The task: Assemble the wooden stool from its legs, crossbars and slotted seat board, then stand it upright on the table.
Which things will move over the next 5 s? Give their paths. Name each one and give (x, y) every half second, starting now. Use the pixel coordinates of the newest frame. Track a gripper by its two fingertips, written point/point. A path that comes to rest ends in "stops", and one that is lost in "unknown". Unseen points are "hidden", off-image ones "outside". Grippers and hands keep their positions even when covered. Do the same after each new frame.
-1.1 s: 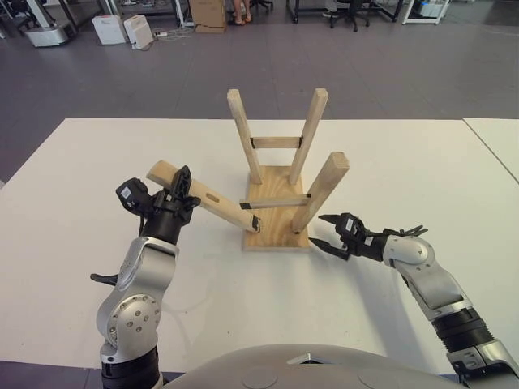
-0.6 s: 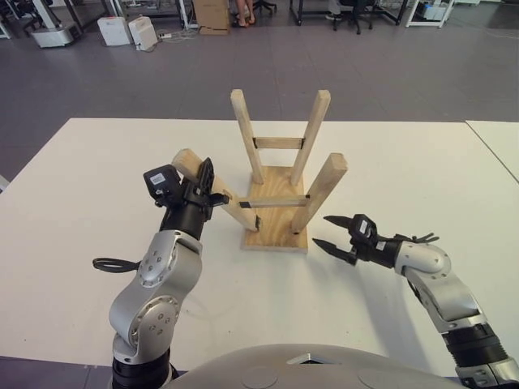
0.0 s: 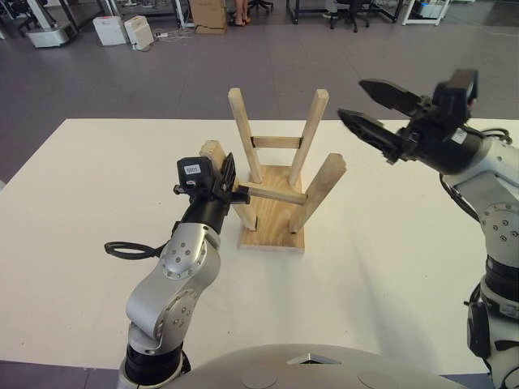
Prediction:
wooden stool: (281, 180) (279, 180) (280, 181) (283, 181) (290, 180) (296, 180) (299, 181) (301, 181) (295, 188) (275, 208) (271, 215)
wooden leg: (230, 186) (228, 186) (230, 187) (233, 187) (246, 183) (253, 191) (258, 193) (263, 194) (259, 200) (220, 212) (208, 212)
left gripper: (208, 164)/(231, 153) (206, 163)/(229, 153) (209, 163)/(231, 154) (213, 165)/(235, 155) (231, 153)/(262, 146) (217, 26)/(268, 31) (233, 44)/(277, 54) (253, 86)/(287, 102) (255, 131)/(281, 153) (194, 199)/(216, 222) (198, 240)/(214, 268)
right gripper: (358, 82)/(337, 111) (268, 114)/(254, 150) (268, 143)/(261, 172) (265, 141)/(260, 170) (274, 140)/(268, 169) (362, 19)/(328, 38) (376, 35)/(343, 51) (377, 74)/(349, 90) (371, 116)/(350, 129) (352, 186)/(338, 201) (338, 187)/(317, 210)

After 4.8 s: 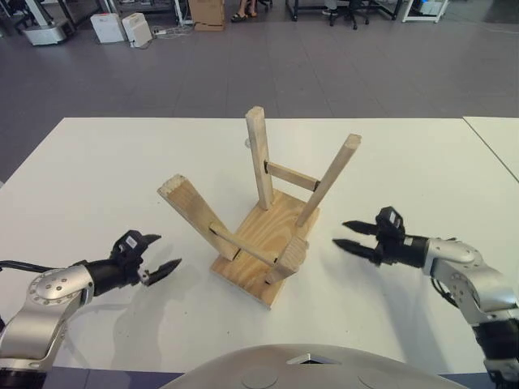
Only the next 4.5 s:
wooden stool: (264, 219) (273, 206) (271, 182) (271, 183) (276, 203) (275, 203) (274, 190) (276, 145) (279, 168) (283, 190)
wooden leg: (200, 218) (215, 195) (224, 150) (231, 151) (237, 183) (236, 183) (234, 184) hidden hidden (228, 237)
left gripper: (161, 236)/(182, 259) (208, 236)/(225, 262) (175, 212)/(203, 225) (184, 209)/(208, 222) (193, 219)/(212, 243) (220, 216)/(229, 246) (220, 204)/(229, 219) (206, 131)/(212, 132) (186, 135)/(192, 134) (166, 139)/(172, 135)
right gripper: (342, 224)/(332, 240) (339, 175)/(314, 199) (348, 204)/(333, 219) (346, 206)/(333, 222) (353, 209)/(343, 233) (335, 216)/(326, 242) (339, 205)/(331, 221) (365, 142)/(359, 145) (380, 143)/(376, 138) (394, 144)/(392, 132)

